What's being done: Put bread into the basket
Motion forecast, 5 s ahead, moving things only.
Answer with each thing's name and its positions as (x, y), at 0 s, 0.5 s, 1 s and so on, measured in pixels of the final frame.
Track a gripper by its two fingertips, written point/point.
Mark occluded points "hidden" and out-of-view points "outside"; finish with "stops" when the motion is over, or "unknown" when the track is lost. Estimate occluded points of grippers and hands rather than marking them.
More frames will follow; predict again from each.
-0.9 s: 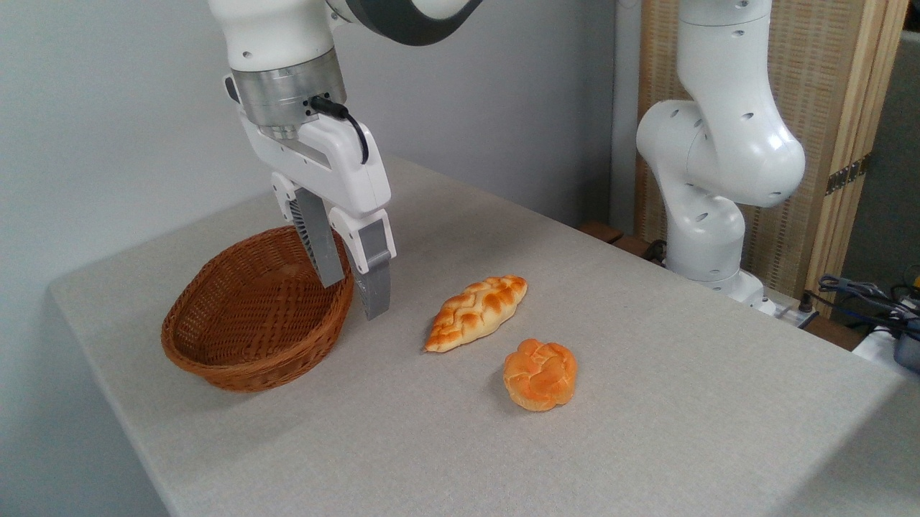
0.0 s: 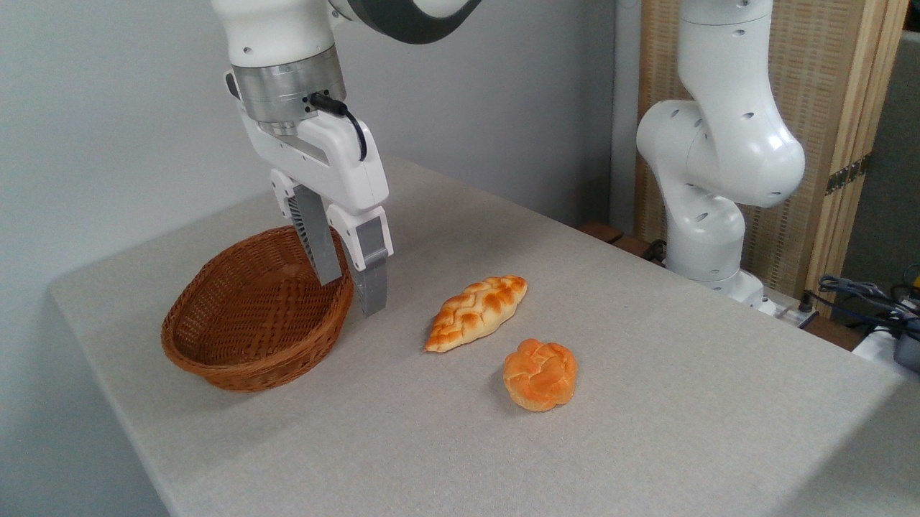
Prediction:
long braided bread: (477, 313) (477, 313) (477, 313) (477, 313) (477, 313) (477, 313) (477, 313) (477, 313) (477, 313) (440, 288) (349, 247)
robot gripper: (371, 313)/(329, 281) (358, 299)/(322, 267) (354, 297)/(319, 264) (377, 309)/(338, 279) (418, 311)/(380, 281) (460, 313)/(422, 284) (485, 317)/(448, 288) (486, 322)/(451, 293) (484, 324)/(456, 300) (446, 294)/(425, 276) (360, 252)/(340, 237)

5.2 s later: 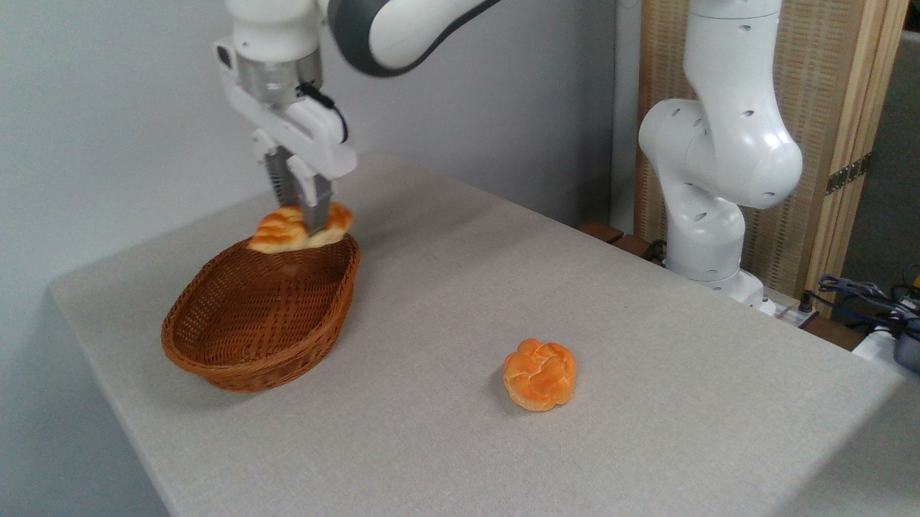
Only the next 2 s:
long braided bread: (300, 228) (266, 264) (272, 306) stops
robot gripper: (315, 234)/(295, 220) (279, 267)/(249, 248) (285, 277)/(236, 248) (298, 277)/(246, 248) (372, 310)/(336, 276)

